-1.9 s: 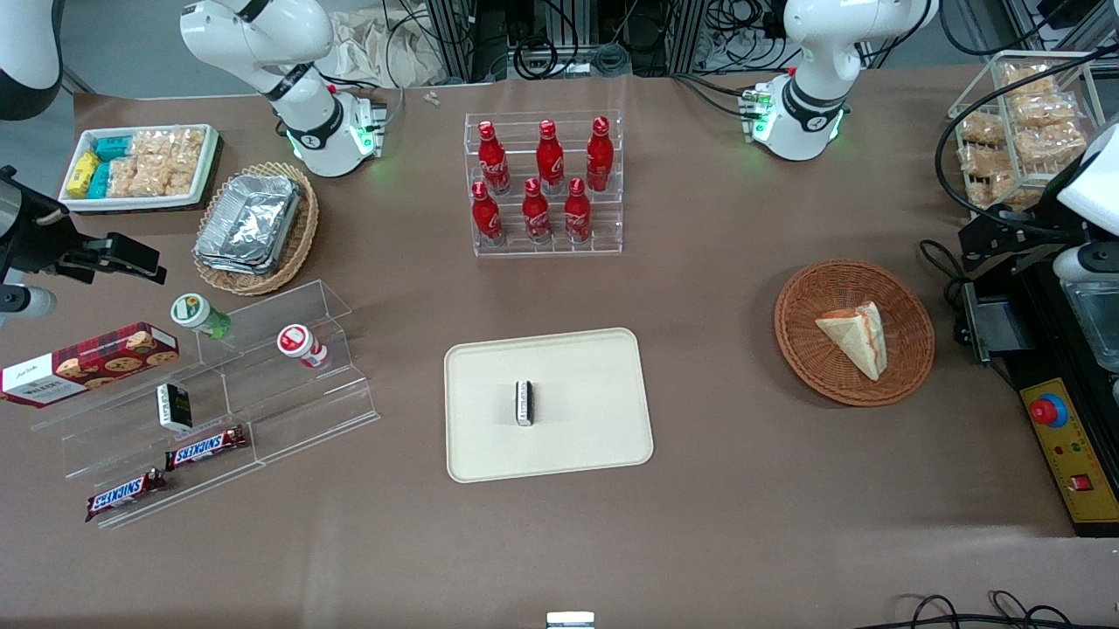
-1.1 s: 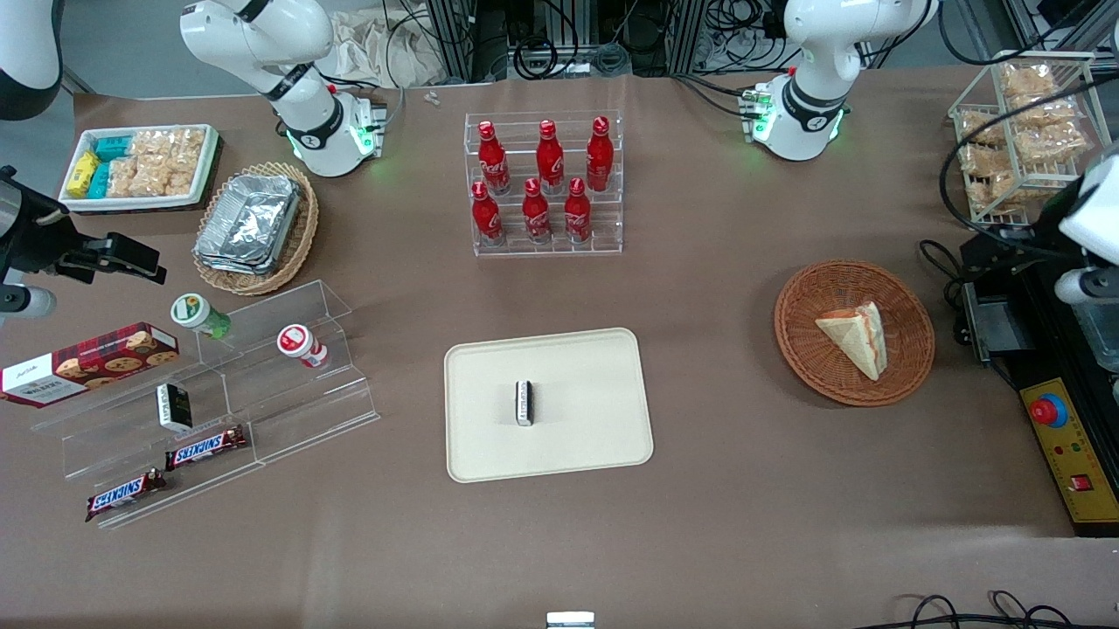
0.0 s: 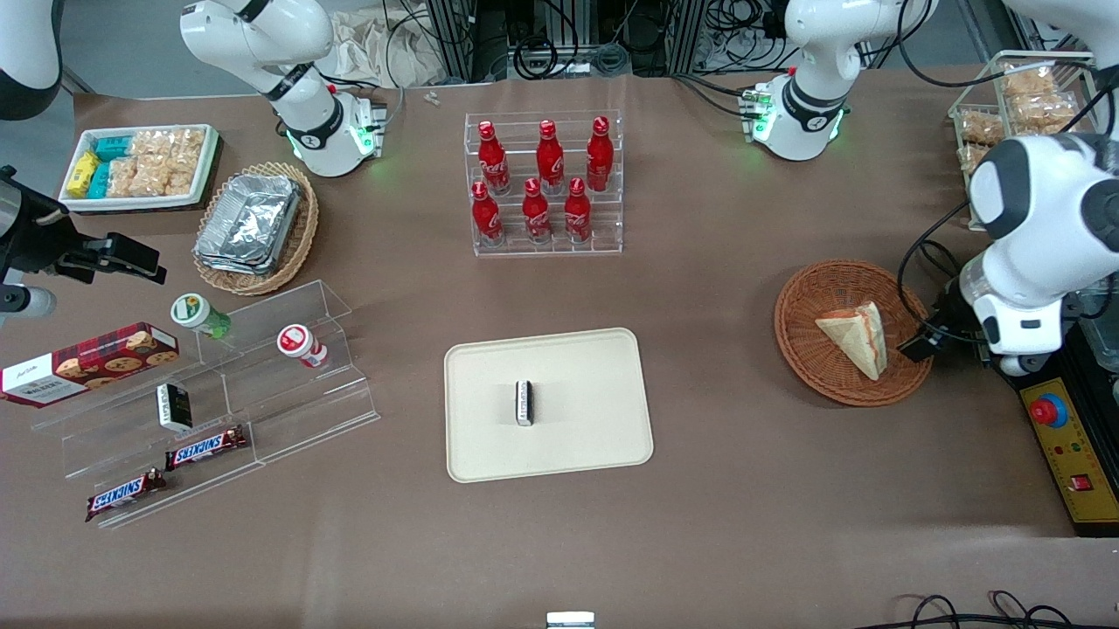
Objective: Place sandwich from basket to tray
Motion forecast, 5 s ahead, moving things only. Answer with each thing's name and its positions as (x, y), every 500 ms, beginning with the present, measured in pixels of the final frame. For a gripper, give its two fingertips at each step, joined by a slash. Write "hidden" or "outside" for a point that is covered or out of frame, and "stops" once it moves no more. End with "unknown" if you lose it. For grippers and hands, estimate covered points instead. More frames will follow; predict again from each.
triangular sandwich: (855, 337) (855, 337) (855, 337) (855, 337) (855, 337) (863, 332) (878, 323) (892, 313) (885, 318) (766, 328) (666, 363)
gripper: (906, 353)/(936, 313) (879, 370)/(905, 331) (868, 365)/(892, 327) (859, 356)/(883, 319) (852, 352)/(874, 318) (854, 354)/(871, 324) (862, 347)/(864, 342) (891, 329)/(892, 328) (900, 329)/(901, 328) (754, 332)/(755, 331) (653, 363)/(654, 362)

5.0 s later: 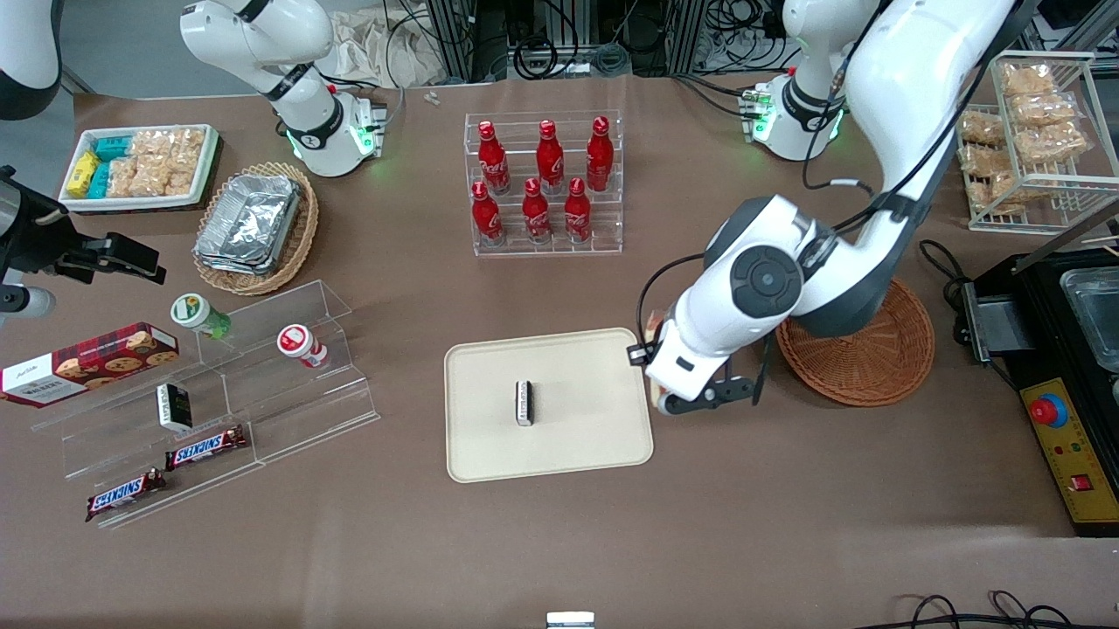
triangular sandwich: (666, 363) (637, 382) hidden hidden hidden hidden (621, 393) stops
gripper: (653, 363)/(654, 362) (615, 388)/(616, 388) (611, 395)/(612, 394) (603, 398)/(613, 395) (588, 404)/(630, 393) (586, 407)/(631, 394) (602, 417)/(651, 401) (696, 391)/(751, 376) (834, 326)/(898, 318) (906, 308)/(971, 299) (960, 233)/(1034, 232)

